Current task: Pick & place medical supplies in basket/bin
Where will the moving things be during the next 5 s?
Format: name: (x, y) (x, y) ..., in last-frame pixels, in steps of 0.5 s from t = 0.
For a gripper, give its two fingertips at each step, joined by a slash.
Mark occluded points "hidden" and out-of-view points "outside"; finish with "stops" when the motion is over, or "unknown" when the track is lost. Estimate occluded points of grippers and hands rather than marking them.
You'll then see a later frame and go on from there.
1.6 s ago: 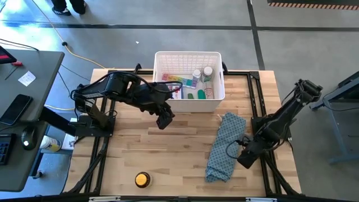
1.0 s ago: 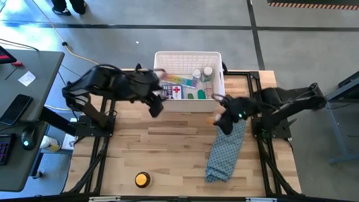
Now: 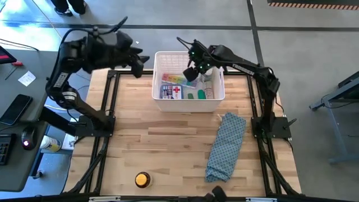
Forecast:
robot's left gripper: (142, 50)/(150, 57) (149, 43)/(155, 49) (153, 42)/(159, 47) (156, 43)/(162, 48) (156, 44)/(162, 49) (157, 46)/(163, 51) (149, 49)/(155, 55) (143, 50)/(148, 56) (142, 57)/(146, 62) (140, 57)/(145, 61) (141, 71)/(146, 76)
robot's right gripper: (190, 75)/(196, 71) (198, 79)/(203, 76) (199, 83)/(204, 80) (201, 85)/(206, 82) (203, 87)/(208, 83) (202, 87)/(209, 83) (202, 78)/(209, 74) (220, 59)/(229, 57) (229, 70)/(238, 70) (222, 70)/(229, 70) (228, 72)/(235, 72)

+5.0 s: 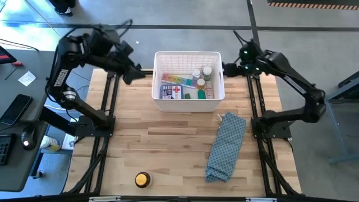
robot's left gripper: (141, 71)/(146, 76) (148, 90)/(154, 97) (164, 107)/(170, 115) (170, 110)/(175, 119) (160, 103)/(164, 112) (163, 106)/(168, 115) (169, 107)/(173, 116) (158, 135)/(159, 146) (141, 153)/(146, 163) (134, 172)/(140, 182) (134, 173)/(143, 187)
robot's right gripper: (228, 72)/(235, 72) (216, 106)/(220, 105) (200, 113)/(204, 113) (203, 108)/(208, 107) (205, 102)/(208, 101) (206, 105)/(210, 104) (206, 112)/(209, 110) (212, 110)/(214, 108) (211, 127)/(212, 124) (210, 141)/(212, 138) (209, 150)/(211, 147)

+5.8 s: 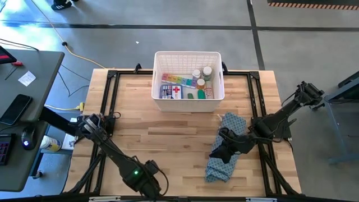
brown bottle with yellow cap: hidden hidden hidden (182, 128) (182, 129) (182, 129) (182, 128) (182, 128) (182, 129) (181, 129) (180, 117)
robot's left gripper: (139, 171)/(145, 183) (156, 152)/(159, 162) (177, 124)/(180, 133) (178, 121)/(184, 133) (169, 112)/(175, 125) (157, 102)/(164, 116) (146, 103)/(153, 114) (143, 105)/(149, 116) (142, 107)/(148, 118) stops
robot's right gripper: (210, 156)/(212, 154) (210, 156)/(212, 153) (206, 147)/(207, 143) (207, 128)/(208, 124) (199, 121)/(200, 116) (179, 126)/(182, 117) (178, 129)/(181, 119) stops

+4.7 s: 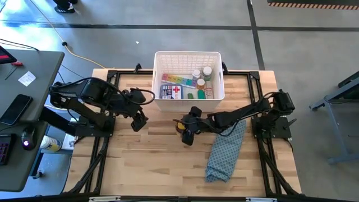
brown bottle with yellow cap: (181, 128) (179, 110) (183, 86) (192, 71) (192, 78) (193, 83) (192, 86) (192, 87) stops
robot's left gripper: (142, 108)/(148, 119) (138, 109)/(145, 120) (141, 104)/(146, 115) (139, 68)/(147, 81) (147, 43)/(153, 49) (159, 43)/(164, 49) (160, 45)/(165, 50) (163, 53)/(167, 57) (164, 59)/(167, 63) stops
robot's right gripper: (177, 130)/(180, 120) (178, 124)/(181, 117) (180, 81)/(185, 74) (188, 70)/(194, 65) (190, 76)/(195, 72) (190, 83)/(195, 79) (189, 85)/(193, 80) (189, 85)/(194, 80) (190, 86)/(194, 80) (188, 90)/(193, 84) (187, 89)/(191, 83)

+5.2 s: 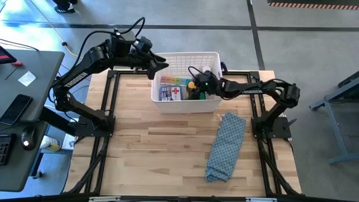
robot's left gripper: (165, 60)/(169, 65) (162, 63)/(165, 68) (152, 59)/(155, 65) (150, 65)/(150, 71) (152, 79)/(151, 86) (146, 86)/(146, 93) (142, 84)/(143, 91) (144, 83)/(144, 90) (140, 81)/(141, 87) (144, 89)/(144, 90) (147, 99)/(147, 99)
robot's right gripper: (188, 89)/(192, 82) (190, 83)/(195, 76) (193, 81)/(199, 75) (186, 102)/(190, 96) (171, 123)/(175, 116) (160, 114)/(166, 108) (161, 112)/(166, 105) (159, 115)/(164, 109) (168, 119)/(171, 112) (207, 110)/(207, 109) (224, 111)/(224, 110)

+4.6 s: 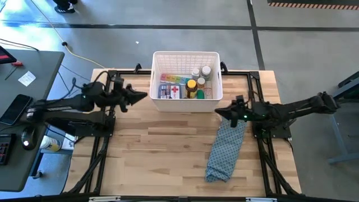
robot's left gripper: (148, 93)/(147, 94) (146, 100)/(146, 100) (146, 101)/(145, 102) (147, 105)/(147, 105) (147, 112)/(147, 113) (145, 111)/(146, 115) (146, 107)/(147, 112) (145, 108)/(147, 113) (145, 108)/(146, 113) (141, 104)/(143, 109) (140, 103)/(142, 108)
robot's right gripper: (214, 110)/(214, 110) (224, 112)/(224, 112) (226, 112)/(226, 112) (226, 112)/(226, 112) (226, 113)/(226, 113) (225, 115)/(225, 115) (226, 115)/(226, 115) (226, 115)/(226, 115) (226, 115)/(226, 115) (225, 117)/(225, 117) (226, 118)/(226, 118)

